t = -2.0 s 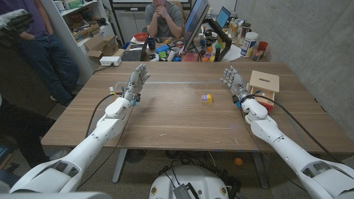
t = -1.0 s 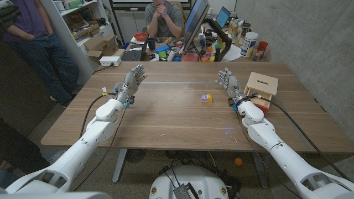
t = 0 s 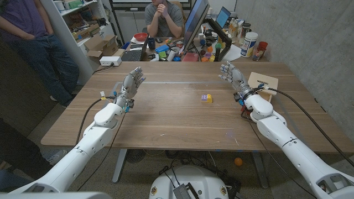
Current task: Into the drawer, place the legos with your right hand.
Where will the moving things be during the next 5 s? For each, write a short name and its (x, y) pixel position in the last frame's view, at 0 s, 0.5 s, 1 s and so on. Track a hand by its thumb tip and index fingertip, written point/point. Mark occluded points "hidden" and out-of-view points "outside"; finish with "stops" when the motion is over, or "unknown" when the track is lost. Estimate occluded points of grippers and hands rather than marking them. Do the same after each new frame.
right robot hand: (219, 76)/(222, 65) (219, 72)/(222, 61) (220, 69)/(222, 58) (221, 64)/(221, 54) (220, 60)/(220, 50) (215, 55)/(218, 47) (212, 55)/(217, 46) (211, 58)/(216, 47) (209, 62)/(216, 48) (208, 67)/(214, 52) (207, 73)/(213, 57)

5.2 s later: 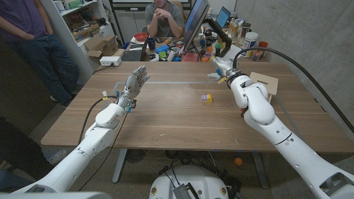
right robot hand: (207, 76)/(212, 59) (207, 80)/(212, 64) (208, 85)/(212, 69) (207, 88)/(210, 73) (206, 92)/(208, 78) (205, 95)/(207, 81) (205, 97)/(207, 83) (205, 98)/(206, 86) (206, 99)/(206, 88) (207, 99)/(207, 90) (207, 98)/(207, 91)

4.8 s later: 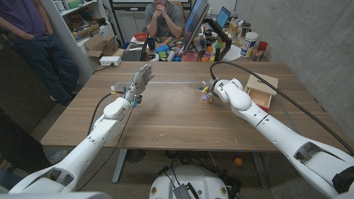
purple and yellow lego bricks: (207, 98) (207, 97) (206, 96) (206, 92) (207, 88) (209, 85) (212, 81) (217, 77) (223, 75) (228, 73) (233, 74)
right robot hand: (207, 98)/(207, 91) (208, 97)/(207, 92) (208, 96)/(206, 91) (207, 93)/(205, 87) (208, 89)/(206, 83) (209, 85)/(207, 79) (212, 82)/(210, 75) (217, 78)/(214, 72) (222, 75)/(219, 69) (227, 74)/(224, 68) (232, 75)/(229, 69)

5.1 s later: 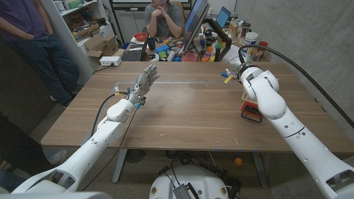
purple and yellow lego bricks: (234, 75) (239, 76) (245, 78) (251, 79) (257, 80) (264, 82) (268, 85) (267, 87) (265, 91) (263, 95) (261, 98)
right robot hand: (232, 75)/(230, 69) (237, 76)/(236, 70) (242, 77)/(242, 72) (248, 78)/(248, 73) (253, 79)/(253, 74) (261, 82)/(262, 77) (265, 85)/(266, 80) (265, 87)/(266, 82) (263, 91)/(264, 86) (260, 95)/(262, 89) (258, 98)/(261, 93)

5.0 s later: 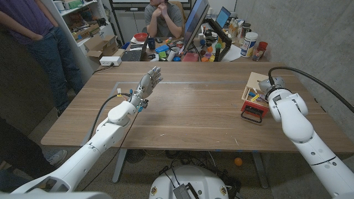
right robot hand: (258, 98)/(261, 93) (257, 99)/(259, 93) (256, 98)/(258, 93) (255, 98)/(259, 92) (253, 97)/(259, 91) (253, 96)/(259, 89) (254, 94)/(259, 86) (256, 92)/(260, 83) (259, 89)/(262, 79) (261, 85)/(265, 75) (262, 82)/(266, 70)

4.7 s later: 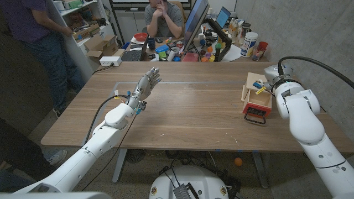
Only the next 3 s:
left robot hand: (149, 73)/(158, 68) (149, 73)/(158, 68) (149, 73)/(158, 68) (149, 73)/(158, 68) (147, 73)/(156, 68) (143, 74)/(153, 69) (140, 74)/(149, 70)
right robot hand: (262, 84)/(265, 73) (262, 81)/(266, 68) (262, 78)/(266, 64) (263, 76)/(267, 61) (262, 74)/(268, 58) (260, 72)/(269, 54) (258, 70)/(269, 50)

